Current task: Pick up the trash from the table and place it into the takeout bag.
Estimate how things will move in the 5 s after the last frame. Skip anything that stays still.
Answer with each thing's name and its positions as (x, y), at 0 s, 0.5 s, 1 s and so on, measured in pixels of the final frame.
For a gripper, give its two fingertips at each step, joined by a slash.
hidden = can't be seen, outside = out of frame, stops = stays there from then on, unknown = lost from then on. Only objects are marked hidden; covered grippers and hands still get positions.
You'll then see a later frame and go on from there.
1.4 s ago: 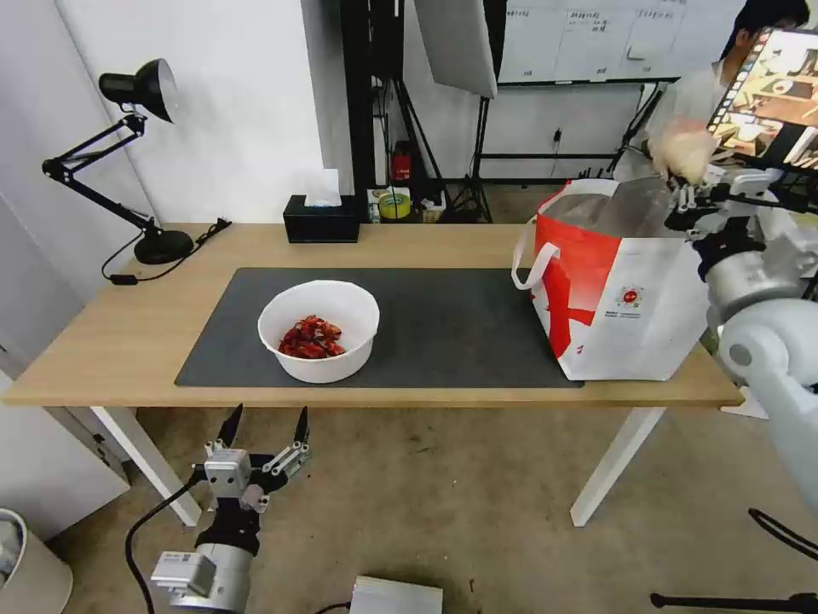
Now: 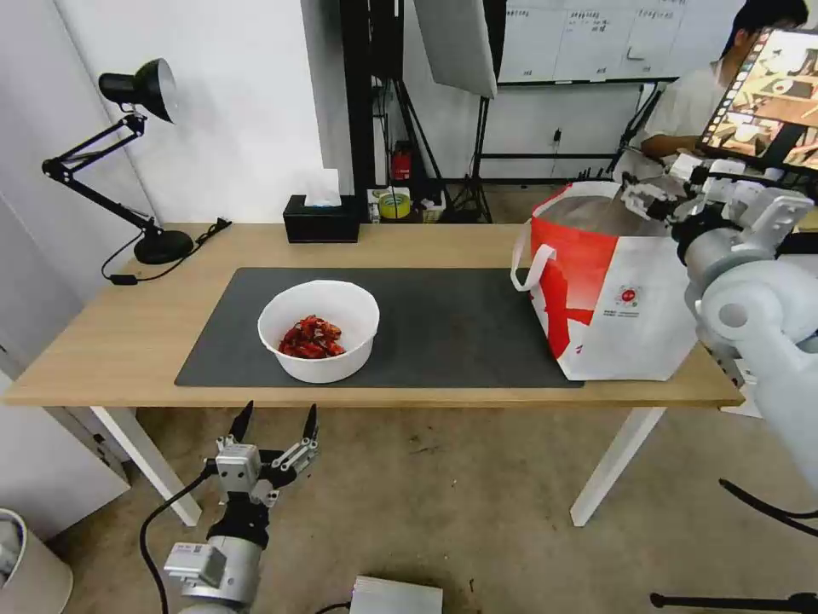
robot's left gripper: (249, 406)/(315, 407) (244, 406)/(309, 407) (240, 411)/(305, 411) (251, 418)/(312, 419) (254, 408)/(315, 410) (252, 401)/(313, 403) (252, 400)/(313, 401) (233, 360)/(294, 362) (219, 300)/(278, 307) (247, 290)/(298, 293) (247, 298)/(296, 297)
robot's right gripper: (686, 183)/(625, 172) (660, 148)/(591, 152) (590, 241)/(525, 256) (573, 356)/(513, 360) (558, 387)/(499, 391) (564, 395)/(503, 398) (560, 402)/(499, 406) stops

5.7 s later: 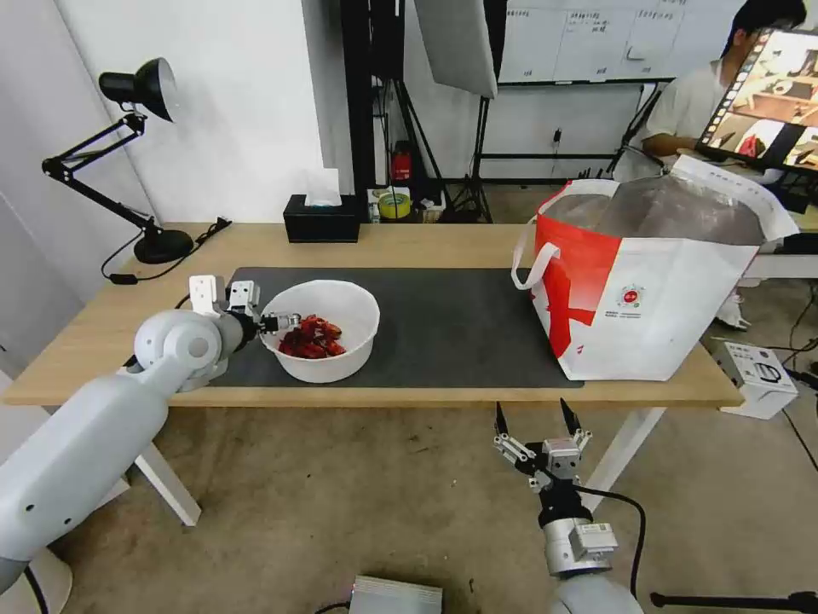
white plastic bowl of crayfish shells: (318, 331) (323, 334) (334, 340) (377, 327) (438, 288) (521, 246) (617, 203) (697, 177) (691, 148) (645, 174) (626, 202)
robot's left gripper: (255, 318)/(300, 315) (274, 319)/(293, 319) (293, 324)/(293, 324) (325, 309)/(325, 309) (378, 260)/(378, 260) (472, 211)/(472, 211) (543, 167)/(543, 167) (610, 149)/(611, 149) (599, 117)/(599, 117) (562, 160)/(563, 160) (560, 176)/(577, 175)

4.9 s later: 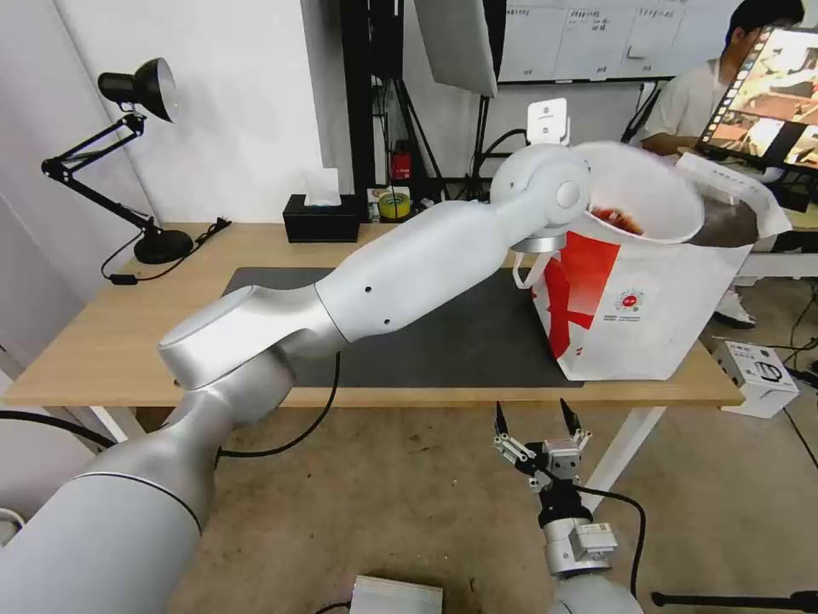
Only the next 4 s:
robot's left gripper: (558, 174)/(568, 173) (558, 178)/(607, 173) (554, 173)/(626, 165) (452, 168)/(510, 180) (329, 235)/(381, 246) (267, 320)/(324, 325) (236, 383)/(300, 382) (265, 389)/(327, 389) (270, 388)/(331, 390)

